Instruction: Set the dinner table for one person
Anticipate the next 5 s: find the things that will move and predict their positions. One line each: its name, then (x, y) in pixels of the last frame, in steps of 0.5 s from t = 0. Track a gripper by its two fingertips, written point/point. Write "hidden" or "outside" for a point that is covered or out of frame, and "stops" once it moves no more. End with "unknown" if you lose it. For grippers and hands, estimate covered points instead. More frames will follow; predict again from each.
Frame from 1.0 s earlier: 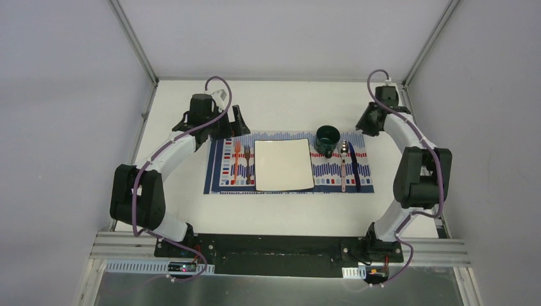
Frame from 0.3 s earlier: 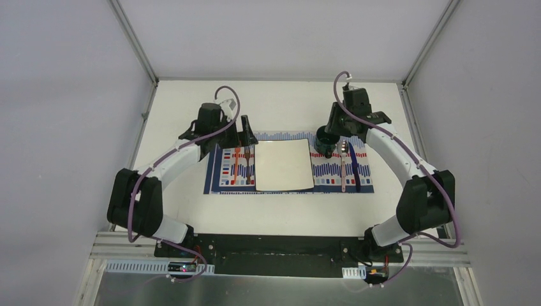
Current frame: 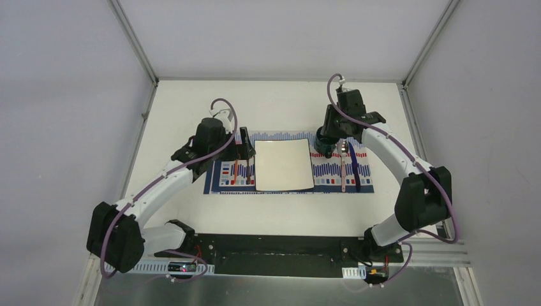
robot's left gripper: (238, 154)/(257, 148) (221, 158)/(244, 152) (240, 151)/(243, 151) (248, 157)/(253, 156) (250, 166)/(254, 165) (249, 167)/(253, 166) (249, 166)/(254, 165) (248, 165)/(251, 165) (248, 165)/(251, 165) (247, 166)/(250, 165) (245, 162)/(252, 161)
robot's right gripper: (322, 132)/(330, 133) (319, 137)/(327, 138) (319, 138)/(326, 139) (317, 139)/(324, 140) (316, 140)/(323, 141) (316, 140)/(323, 141) (315, 140)/(321, 141) stops

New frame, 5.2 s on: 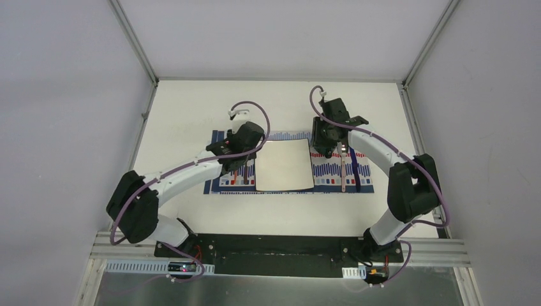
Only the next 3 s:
robot's left gripper: (245, 149)/(253, 147) (217, 121)/(242, 117) (229, 137)/(253, 137) (221, 132)/(247, 129) (243, 134)/(265, 134) (247, 134)/(269, 134) (247, 136)/(268, 136)
robot's right gripper: (311, 145)/(317, 146) (321, 117)/(346, 116) (347, 129)/(376, 134) (359, 114)/(387, 122) (313, 120)/(337, 121) (299, 127)/(322, 125) (295, 129)/(319, 127)

